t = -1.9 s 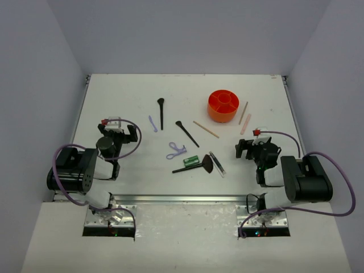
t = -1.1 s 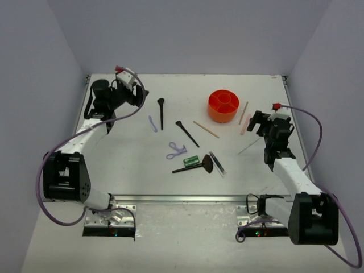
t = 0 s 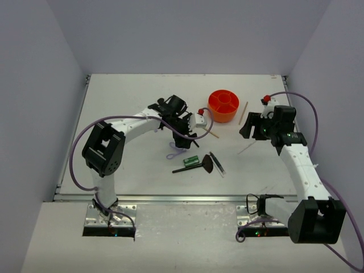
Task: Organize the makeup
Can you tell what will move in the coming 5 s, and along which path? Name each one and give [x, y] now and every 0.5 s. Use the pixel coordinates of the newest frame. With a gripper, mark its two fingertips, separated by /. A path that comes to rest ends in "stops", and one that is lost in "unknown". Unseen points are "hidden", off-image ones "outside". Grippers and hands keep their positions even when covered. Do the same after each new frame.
purple eyelash curler: [176, 151] [176, 151] [176, 151] [176, 149] [180, 140] [198, 108] [213, 94] [217, 94] [213, 99] [216, 99] [217, 101]
robot's left gripper: [190, 135]/[190, 147] [184, 140]/[187, 154] [184, 142]/[187, 153] [184, 144]/[186, 150] [187, 146]/[187, 147] [209, 101]/[210, 102] [221, 71]/[222, 72] [220, 82]/[221, 83] [217, 90]/[218, 91] [220, 87]/[221, 89] [221, 92]/[222, 93]
robot's right gripper: [240, 131]/[253, 131] [240, 137]/[252, 138] [240, 140]/[253, 140] [240, 140]/[254, 141] [241, 141]/[254, 141] [240, 136]/[254, 138] [240, 128]/[253, 130] [242, 127]/[256, 129] [243, 127]/[257, 130] [244, 131]/[257, 134] [244, 134]/[257, 137]

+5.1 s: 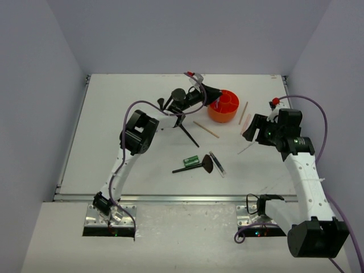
slim purple eyebrow razor: [153, 123] [153, 123] [153, 123] [153, 123] [153, 123] [153, 123] [153, 124] [155, 117] [169, 77] [195, 67] [225, 87]
robot's left gripper: [222, 91]/[222, 92] [220, 95]/[221, 96] [218, 92]/[223, 99] [219, 79]/[225, 86] [158, 56]/[169, 58] [141, 119]/[151, 120] [148, 123]/[157, 124] [153, 125]/[153, 125] [154, 101]/[155, 101] [218, 64]/[218, 64] [225, 86]/[225, 86]

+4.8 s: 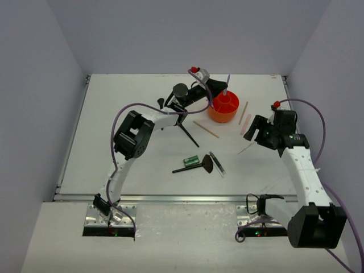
slim purple eyebrow razor: [227, 85] [222, 92] [219, 98] [214, 101] [211, 100] stops
white makeup pencil: [249, 146] [249, 146] [249, 146] [249, 146] [249, 146] [249, 146] [249, 146] [250, 149] [256, 130] [243, 97] [234, 91]
robot's left gripper: [227, 83]/[227, 84] [222, 92]/[222, 92] [219, 96]/[219, 96] [216, 95]/[220, 102] [209, 77]/[215, 86] [169, 53]/[178, 60] [139, 68]/[148, 72] [131, 71]/[141, 75] [133, 77]/[142, 80] [147, 96]/[154, 99] [144, 102]/[152, 106]
robot's right gripper: [245, 136]/[259, 142] [244, 139]/[258, 145] [242, 140]/[256, 146] [242, 140]/[256, 147] [252, 139]/[263, 148] [253, 136]/[262, 144] [249, 142]/[255, 148] [251, 145]/[251, 145] [259, 133]/[259, 133] [245, 79]/[245, 79] [234, 89]/[234, 89]

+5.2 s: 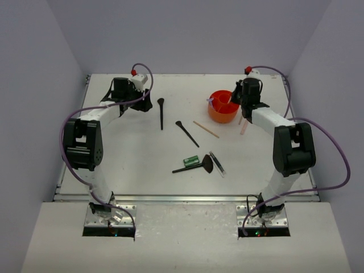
white makeup pencil: [233, 94] [233, 88] [231, 92] [229, 93] [228, 95] stops
tan makeup pencil: [243, 113] [243, 113] [243, 113] [243, 113] [243, 113] [243, 113] [243, 113] [245, 113] [249, 107] [244, 86] [225, 78]
robot's left gripper: [144, 102]/[152, 106] [144, 102]/[152, 106] [144, 102]/[152, 106] [144, 102]/[152, 105] [144, 102]/[152, 106] [144, 109]/[152, 112] [142, 108]/[150, 111] stops
robot's right gripper: [233, 93]/[233, 93] [235, 83]/[235, 83] [234, 86]/[234, 86] [226, 91]/[235, 93] [243, 83]/[253, 90] [245, 106]/[252, 111] [244, 106]/[250, 109] [248, 109]/[248, 109] [251, 106]/[251, 106] [261, 74]/[261, 74] [224, 75]/[224, 75]

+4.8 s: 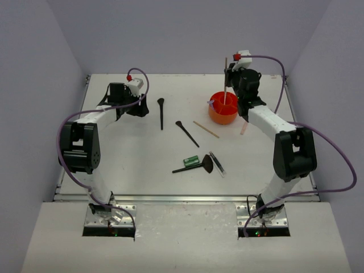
tan makeup pencil: [226, 73] [225, 87] hidden hidden [226, 95] stops
gold makeup pencil: [206, 129] [206, 129] [206, 129] [206, 129] [206, 129] [206, 130] [207, 134] [203, 119] [217, 89] [224, 86] [227, 90]
robot's left gripper: [140, 108]/[148, 111] [140, 110]/[148, 113] [140, 110]/[148, 113] [140, 111]/[148, 114] [139, 113]/[148, 115] [139, 115]/[148, 117] [140, 117]/[149, 119] stops
robot's right gripper: [227, 69]/[227, 69] [224, 83]/[224, 83] [218, 82]/[233, 78] [204, 118]/[216, 112] [198, 129]/[204, 126] [198, 129]/[205, 125] [203, 131]/[203, 131] [201, 116]/[201, 116] [214, 78]/[214, 78] [227, 80]/[227, 80] [231, 76]/[231, 76]

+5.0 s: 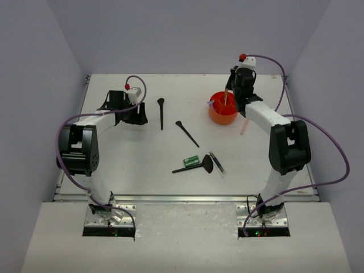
dark eyeliner pen: [218, 163] [218, 163] [218, 163] [218, 163] [217, 163] [218, 161] [220, 157] [223, 147] [231, 118] [234, 90] [240, 88]
robot's left gripper: [138, 119]/[147, 121] [139, 119]/[147, 121] [138, 119]/[147, 121] [138, 119]/[147, 120] [137, 122]/[146, 123] [136, 123]/[145, 125] [136, 123]/[145, 125] [133, 123]/[142, 124] [132, 123]/[142, 124] stops
robot's right gripper: [231, 76]/[231, 76] [225, 85]/[229, 86] [220, 93]/[233, 92] [213, 151]/[220, 150] [216, 162]/[221, 161] [218, 163]/[223, 163] [219, 160]/[223, 159] [225, 156]/[227, 156] [228, 112]/[229, 112] [231, 88]/[233, 88] [241, 85]/[242, 85]

